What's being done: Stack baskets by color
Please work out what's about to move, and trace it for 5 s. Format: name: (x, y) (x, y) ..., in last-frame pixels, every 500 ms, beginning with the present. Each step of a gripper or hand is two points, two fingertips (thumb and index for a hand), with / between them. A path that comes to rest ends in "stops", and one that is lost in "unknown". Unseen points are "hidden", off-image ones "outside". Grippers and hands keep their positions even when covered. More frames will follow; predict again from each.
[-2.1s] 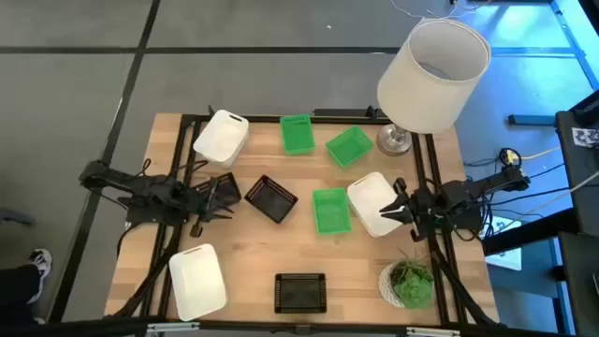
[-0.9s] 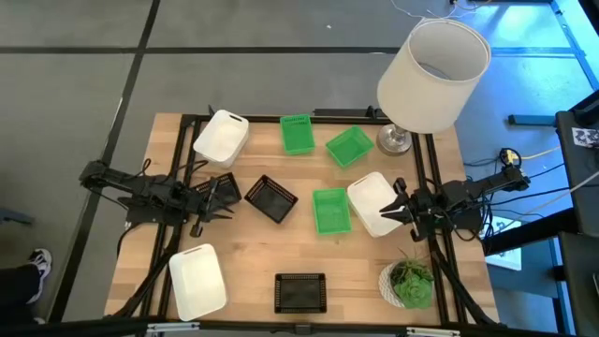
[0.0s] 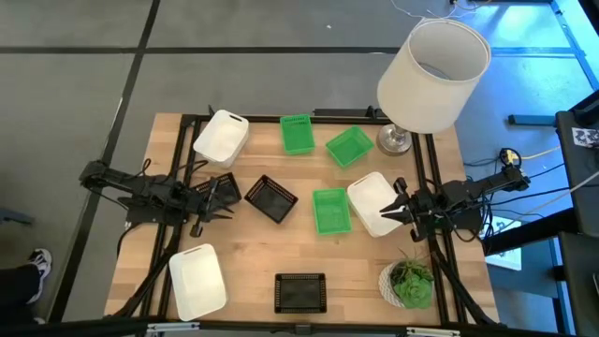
robot's left gripper: (234, 214)/(232, 218) (234, 204)/(233, 208) (226, 184)/(226, 188) (223, 187)/(224, 191) (226, 196)/(227, 196) (227, 195)/(231, 199) (230, 198)/(233, 203) (234, 199)/(235, 205) (233, 201)/(234, 208) (229, 202)/(230, 208) (228, 204)/(229, 209)

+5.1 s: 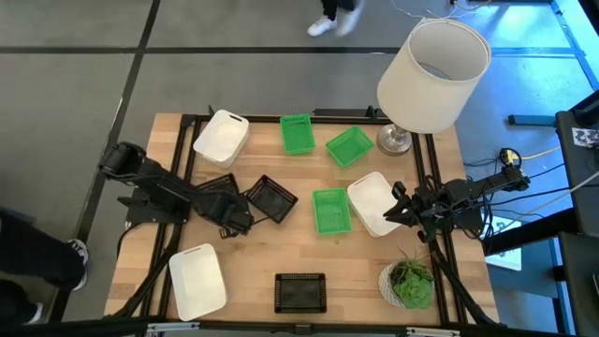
black plastic basket: (217, 194) (222, 192) (246, 180) (256, 186) (266, 191) (271, 192) stops
robot's left gripper: (227, 205)/(228, 208) (234, 206)/(234, 206) (249, 199)/(249, 199) (275, 204)/(275, 204) (274, 215)/(274, 215) (272, 209)/(272, 209) (272, 203)/(271, 204) (272, 201)/(271, 204) (272, 182)/(273, 185) (260, 179)/(260, 182) (241, 192)/(241, 196)
robot's right gripper: (386, 219)/(384, 216) (386, 219)/(384, 216) (385, 219)/(384, 216) (385, 219)/(384, 216) (385, 219)/(383, 216) (385, 219)/(383, 216) (385, 219)/(383, 216) (386, 219)/(384, 216) (391, 211)/(390, 208) (363, 214)/(363, 211) (327, 235)/(327, 232)

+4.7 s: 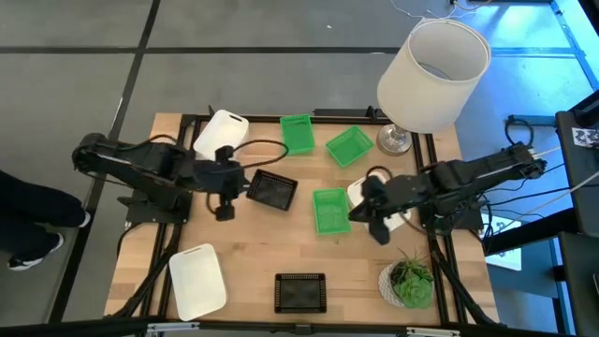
black plastic basket: (300, 293) (300, 293) (300, 293) (300, 293) (300, 293) (300, 293) (300, 293) (300, 291) (297, 286) (291, 273) (270, 224)
robot's left gripper: (252, 186)/(252, 189) (235, 193)/(234, 197) (228, 184)/(228, 188) (223, 189)/(222, 193) stops
robot's right gripper: (347, 221)/(347, 217) (322, 239)/(322, 236) (326, 243)/(326, 242) (321, 244)/(320, 237) (315, 252)/(313, 244) (309, 273)/(308, 265) (307, 276)/(308, 269) (305, 279)/(305, 272) (304, 276)/(305, 270) (300, 266)/(300, 266) (275, 217)/(276, 217)

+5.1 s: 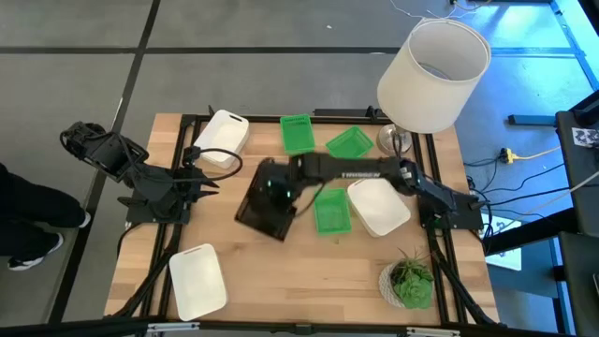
black plastic basket: (266, 214) (269, 206) (272, 198) stops
robot's left gripper: (219, 188)/(219, 192) (222, 177)/(221, 181) (222, 167)/(222, 171) stops
robot's right gripper: (274, 205)/(274, 205) (278, 167)/(278, 167) (284, 181)/(284, 181) (282, 183)/(284, 179) (298, 178)/(299, 172) (315, 192)/(315, 186) (320, 198)/(320, 192) (317, 196)/(317, 191) (318, 196)/(317, 190) (322, 200)/(321, 194) (323, 198)/(323, 198)

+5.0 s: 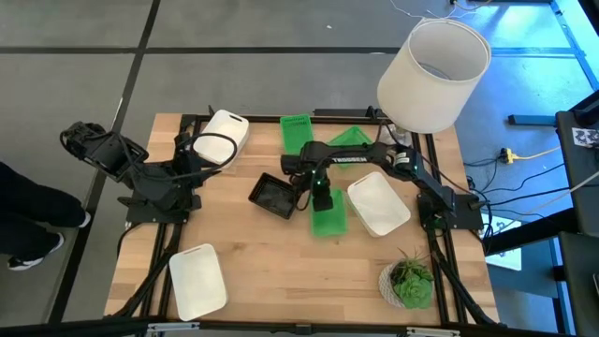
green plastic basket: (328, 213) (310, 168) (300, 136) (303, 133) (309, 144) (314, 154) (314, 157) stops
green plastic basket: (297, 134) (297, 134) (297, 134) (302, 138) (309, 147) (314, 156) stops
human hand: outside (326, 335)/(317, 330) (331, 323)/(320, 310) (335, 318)/(322, 300) (334, 325)/(323, 307) (331, 332)/(322, 316) outside outside outside outside outside
robot's left gripper: (221, 167)/(222, 171) (222, 164)/(222, 168) (222, 154)/(223, 158) (221, 149)/(223, 153) (221, 149)/(223, 153) (222, 152)/(223, 155) stops
robot's right gripper: (323, 198)/(323, 198) (307, 149)/(307, 149) (295, 105)/(295, 105) (298, 112)/(298, 112) (308, 131)/(308, 131) (307, 138)/(307, 137) (306, 143)/(305, 138) (308, 146)/(309, 142) (322, 149)/(324, 145) (341, 152)/(345, 149) (342, 157)/(345, 155)

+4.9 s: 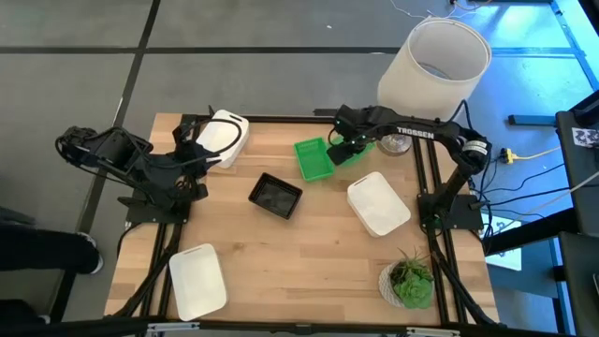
green plastic basket: (351, 147) (351, 147) (349, 148) (337, 144) (316, 146) (305, 156) (304, 161) stops
robot's left gripper: (221, 156)/(222, 160) (221, 156)/(222, 160) (221, 156)/(222, 159) (221, 156)/(222, 159) (221, 156)/(222, 160) (221, 156)/(222, 160) (221, 155)/(222, 159) (221, 158)/(222, 161) (205, 203)/(205, 206) (194, 230)/(195, 233) (201, 245)/(202, 248)
robot's right gripper: (342, 156)/(346, 154) (339, 159)/(343, 157) (338, 162)/(341, 159) (339, 163)/(340, 162) (322, 155)/(322, 155) (320, 169)/(320, 169) (323, 173)/(322, 172) (319, 168)/(318, 164) (308, 173)/(307, 169) (303, 181)/(301, 177) (302, 179)/(300, 175)

